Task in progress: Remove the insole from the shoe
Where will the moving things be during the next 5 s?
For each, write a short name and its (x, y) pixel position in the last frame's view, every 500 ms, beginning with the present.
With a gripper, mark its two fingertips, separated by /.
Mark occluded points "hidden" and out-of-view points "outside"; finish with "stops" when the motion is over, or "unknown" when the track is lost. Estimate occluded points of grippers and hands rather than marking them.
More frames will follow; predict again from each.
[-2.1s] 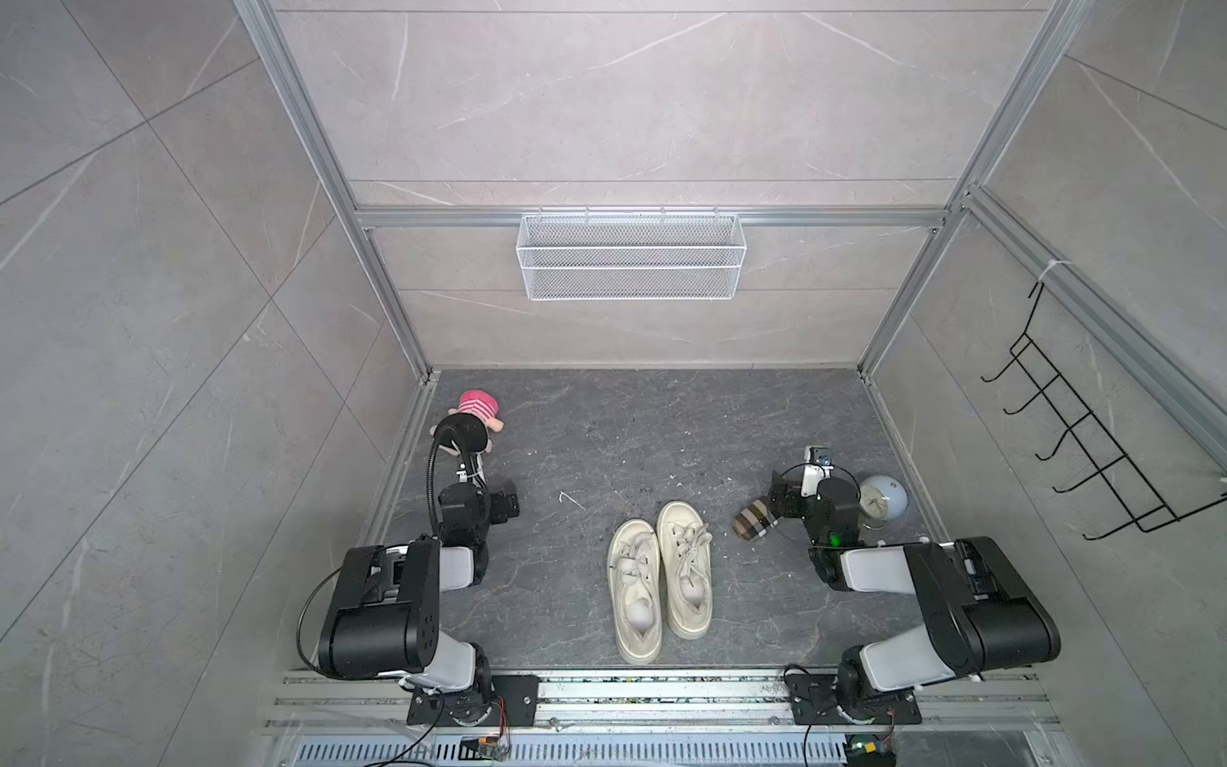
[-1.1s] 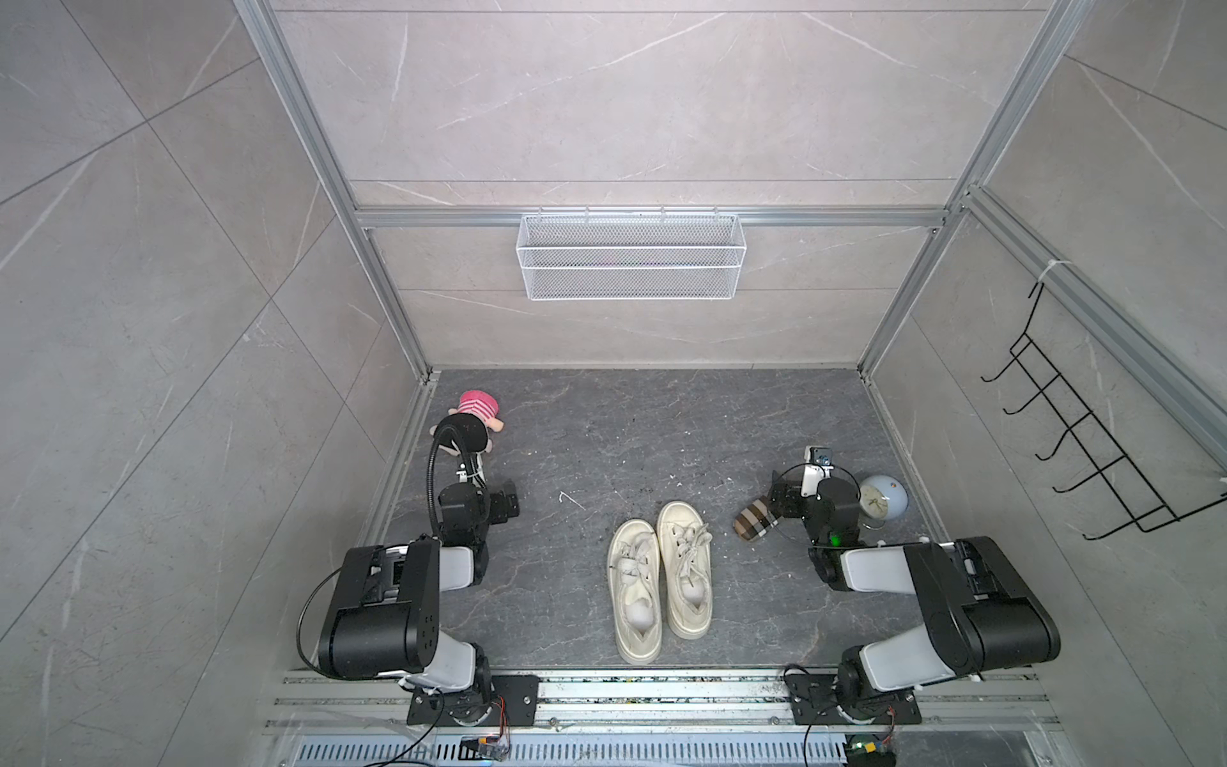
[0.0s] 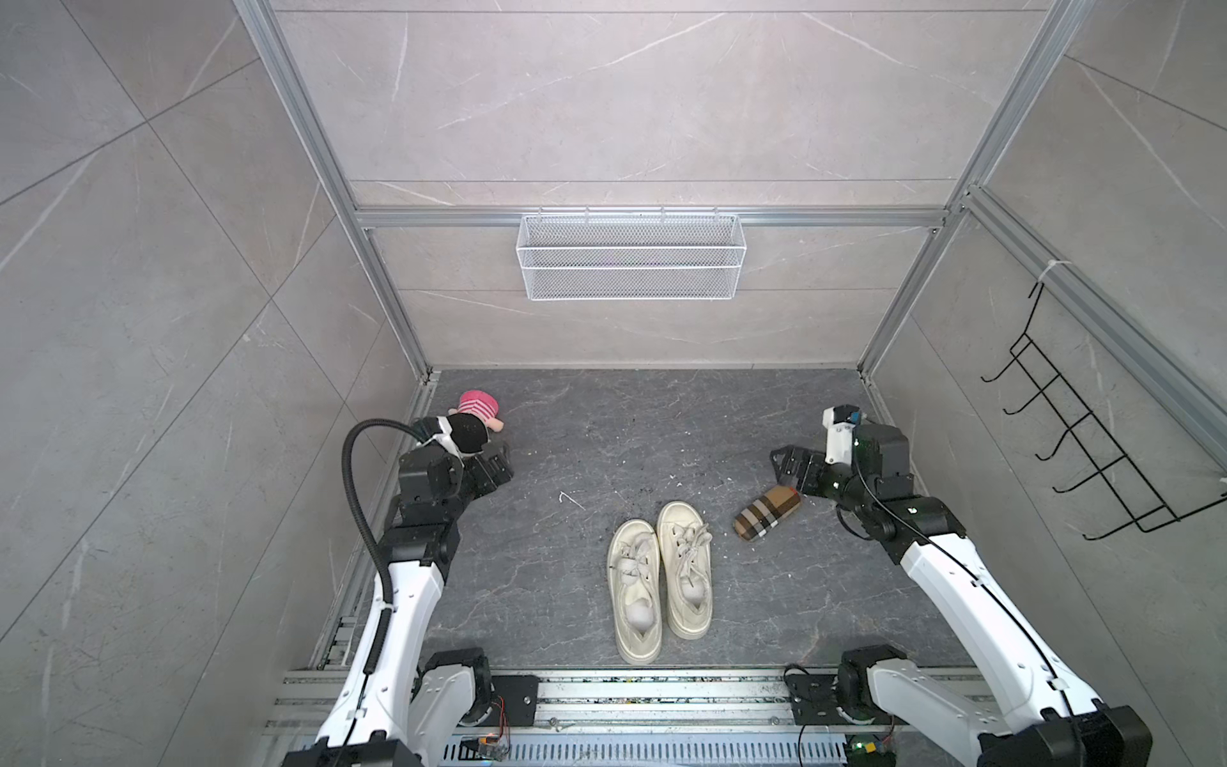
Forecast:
cream lace-up sneaker: (686, 569) (686, 569) (686, 569) (684, 561) (684, 527) (682, 495) stops
robot's left gripper: (463, 466)/(506, 445) (491, 519)/(525, 494) (492, 521)/(525, 494) (491, 521)/(525, 495) (489, 511)/(523, 486) (491, 508)/(525, 482) (498, 506)/(529, 483) (534, 508)/(559, 491) (579, 496)/(605, 485) (591, 494)/(618, 484) (594, 488)/(621, 478)
robot's right gripper: (772, 455)/(815, 463) (703, 554)/(747, 549) (664, 580)/(704, 569) (678, 562)/(691, 558) (681, 516)/(683, 516) (676, 479)/(678, 479) (653, 470)/(675, 467) (701, 466)/(719, 455) (702, 465)/(712, 455) (688, 467)/(696, 458) (679, 466)/(688, 457)

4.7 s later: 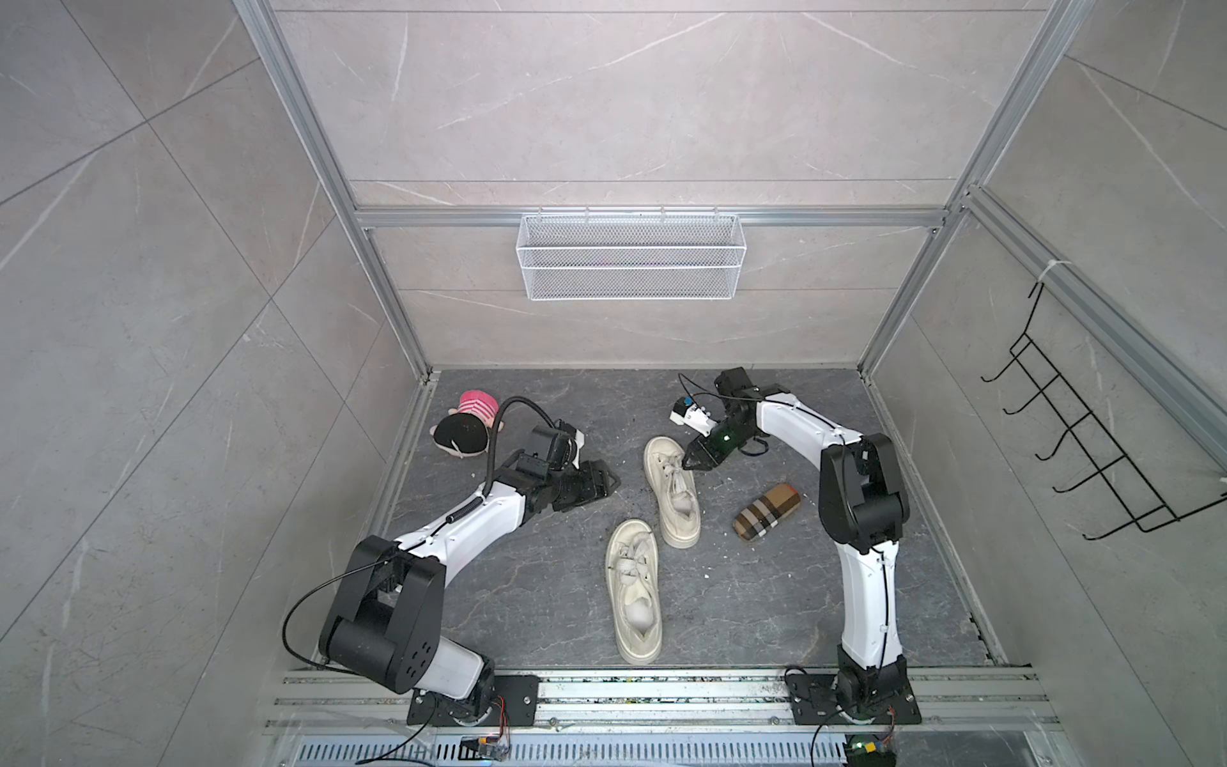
cream lace-up sneaker: (673, 491) (673, 491) (671, 493) (672, 493) (681, 491) (684, 491) (693, 485) stops
robot's left gripper: (592, 492)/(619, 482) (594, 489)/(621, 479) (592, 488)/(619, 478) (592, 483)/(621, 476) (623, 484)/(652, 482) (643, 484)/(671, 484) (657, 489)/(688, 491) (648, 498)/(680, 499) (663, 478)/(702, 480) (668, 482)/(700, 484) (658, 495)/(686, 497)
robot's right gripper: (683, 468)/(692, 459) (678, 466)/(688, 455) (681, 466)/(684, 463) (703, 445)/(703, 445) (708, 417)/(709, 416) (715, 388)/(715, 388) (717, 380)/(718, 380) (720, 376)/(720, 376) (717, 378)/(717, 378) (718, 382)/(719, 382) (754, 340)/(755, 340)

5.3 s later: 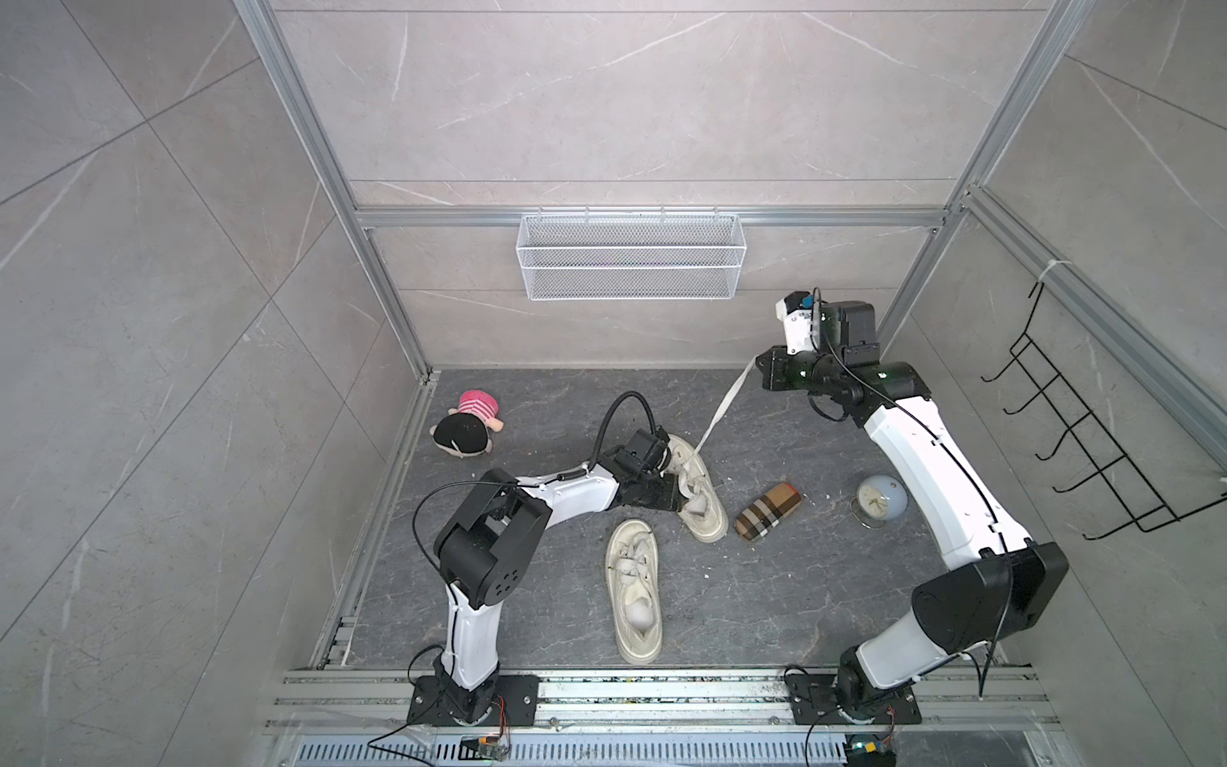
robot's left gripper: (658, 496)/(687, 499) (660, 488)/(693, 494) (647, 475)/(683, 481) (655, 481)/(686, 486) (673, 476)/(693, 479) (688, 473)/(689, 473) (688, 476)/(689, 477) (674, 482)/(675, 482) stops
robot's right gripper: (757, 361)/(760, 361) (755, 410)/(777, 409) (693, 473)/(708, 471) (694, 478)/(705, 476) (695, 475)/(702, 473) (697, 474)/(705, 473) (695, 472)/(705, 471) (727, 454)/(739, 454) (697, 460)/(719, 460) (694, 478)/(714, 477) (691, 480)/(711, 480)

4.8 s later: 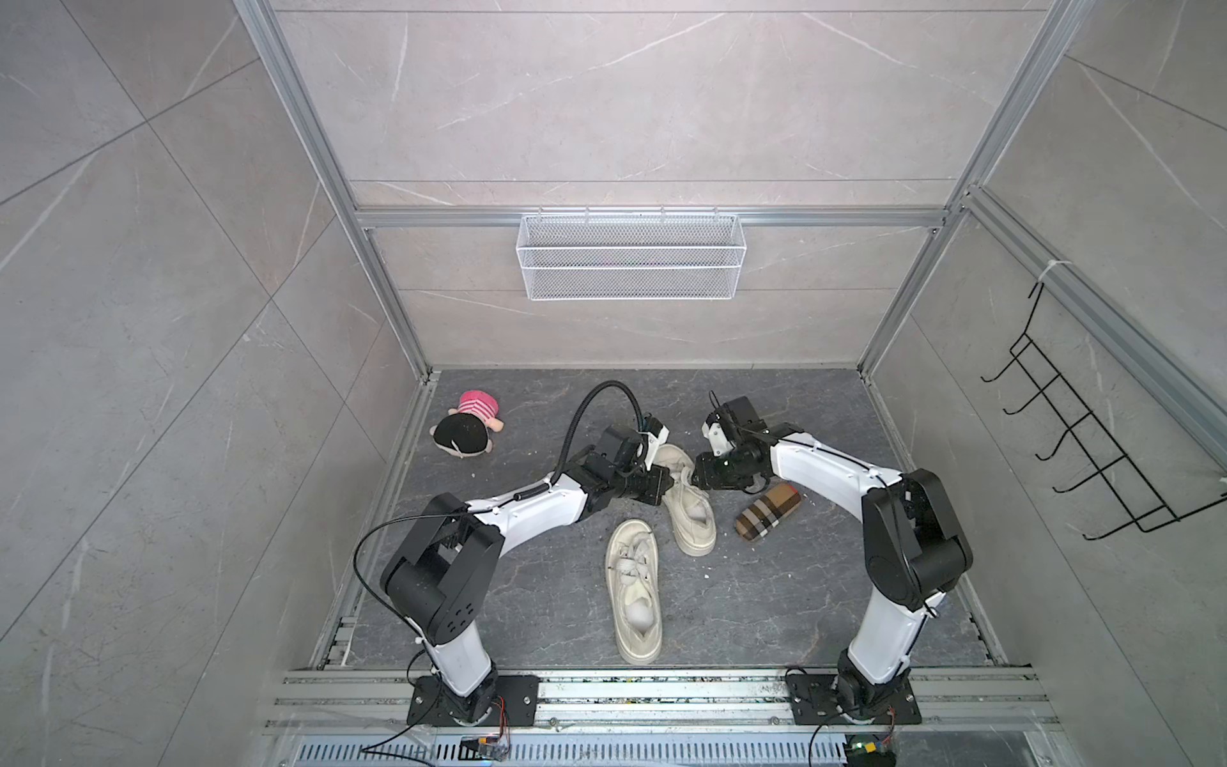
robot's left gripper: (672, 483)/(673, 483) (667, 482)/(668, 483) (657, 484)/(658, 485) (660, 479)/(661, 480) (661, 472)/(663, 472) (661, 471)/(662, 471) (661, 471)/(663, 471) (662, 467)/(680, 472) (683, 445)/(695, 448) stops
robot's right gripper: (693, 482)/(712, 481) (706, 469)/(726, 469) (751, 445)/(777, 448) (685, 475)/(708, 468) (672, 479)/(692, 468) (681, 462)/(682, 462) (693, 431)/(693, 430) (699, 426)/(699, 426) (696, 432)/(696, 432) (708, 465)/(729, 452) (694, 473)/(702, 468)

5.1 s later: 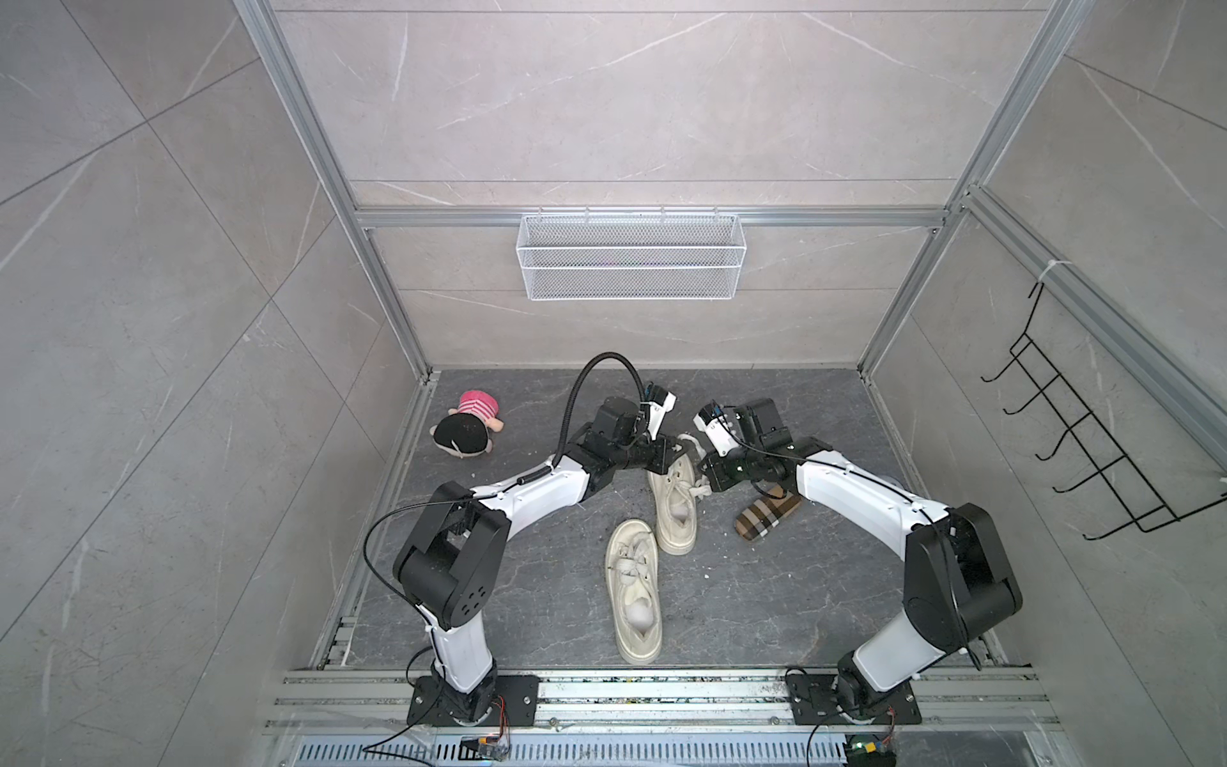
robot's left gripper: (687, 448)/(689, 448) (681, 457)/(682, 457) (674, 458)/(675, 459) (622, 477)/(646, 476) (606, 462)/(644, 455) (625, 456)/(659, 445) (646, 459)/(670, 444) (668, 452)/(676, 445) (669, 443)/(675, 441) (668, 433)/(675, 435) (668, 433)/(675, 435)
robot's right gripper: (699, 468)/(700, 467) (709, 420)/(710, 419) (703, 427)/(707, 425) (722, 439)/(753, 432) (682, 518)/(712, 511) (704, 513)/(711, 513) (710, 513)/(714, 513) (710, 512)/(714, 512) (709, 501)/(729, 499) (709, 541)/(716, 540) (695, 527)/(713, 524)

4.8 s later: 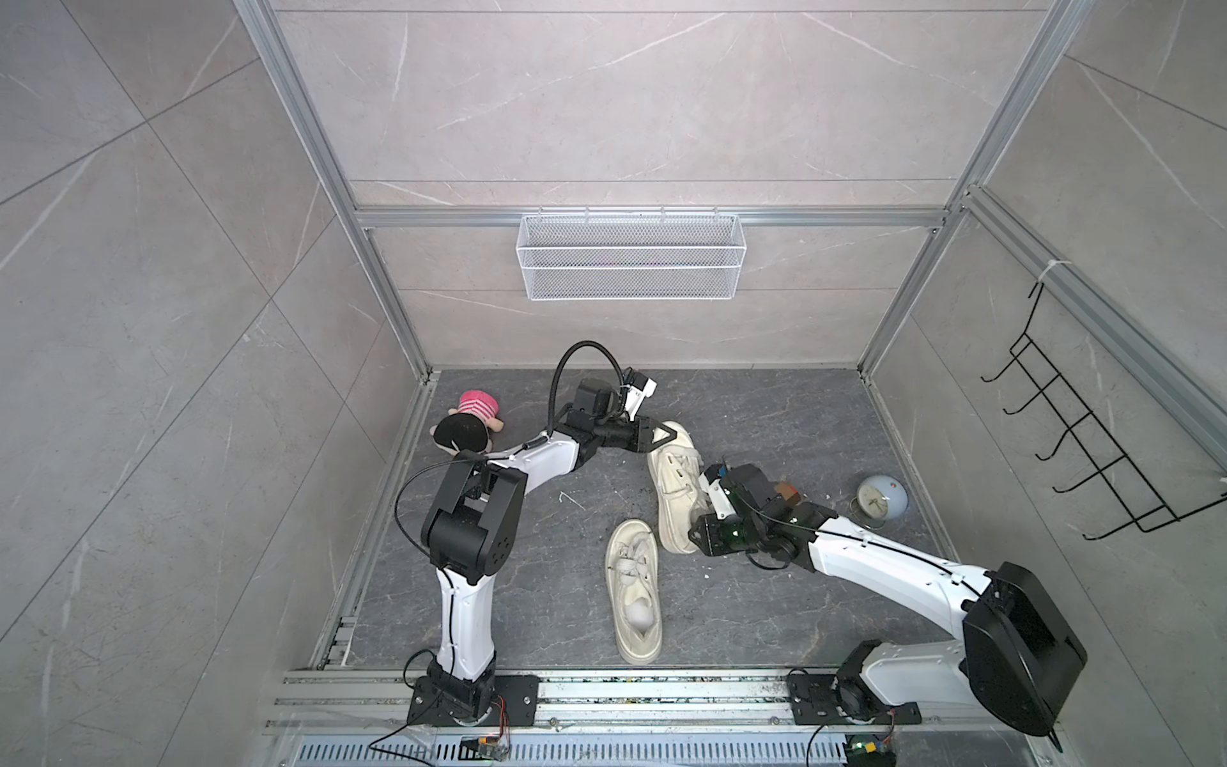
robot's right gripper: (690, 535)/(703, 533) (698, 524)/(724, 520) (685, 505)/(710, 500) (685, 462)/(710, 457) (709, 452)/(738, 446) (689, 527)/(696, 526) (682, 506)/(694, 505) (679, 506)/(694, 505) (674, 507)/(692, 506) (674, 509)/(694, 507) (670, 509)/(684, 509)

